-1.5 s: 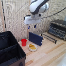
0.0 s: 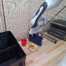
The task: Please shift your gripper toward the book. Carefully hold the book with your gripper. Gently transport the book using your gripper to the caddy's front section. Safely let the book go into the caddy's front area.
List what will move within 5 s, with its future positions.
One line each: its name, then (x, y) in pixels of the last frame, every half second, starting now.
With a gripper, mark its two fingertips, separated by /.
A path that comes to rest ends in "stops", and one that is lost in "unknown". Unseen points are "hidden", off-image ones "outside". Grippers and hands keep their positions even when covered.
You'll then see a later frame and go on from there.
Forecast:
dark blue book: (35, 39) (36, 39) (36, 39) (37, 39) (37, 37) (37, 32) (38, 28) (40, 25) (38, 23) (35, 23) (32, 22)
white gripper with blue fingertips: (33, 38)/(37, 35) (33, 38)/(36, 37) (34, 38)/(36, 37) (34, 37)/(37, 37) (34, 35)/(37, 35) (35, 30)/(37, 30) (36, 27)/(39, 27) (37, 23)/(40, 23) (36, 22)/(39, 22) (33, 21)/(37, 21) (31, 21)/(34, 21)

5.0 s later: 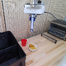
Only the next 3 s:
dark blue book: (32, 22) (28, 23) (23, 24) (19, 27) (15, 32) (10, 41) (9, 45)
white gripper with blue fingertips: (31, 21)/(34, 21) (27, 21)/(30, 21) (23, 22)/(26, 22) (19, 24)/(22, 25) (15, 29)/(18, 30) (12, 36)/(14, 37) (11, 39)/(13, 41)

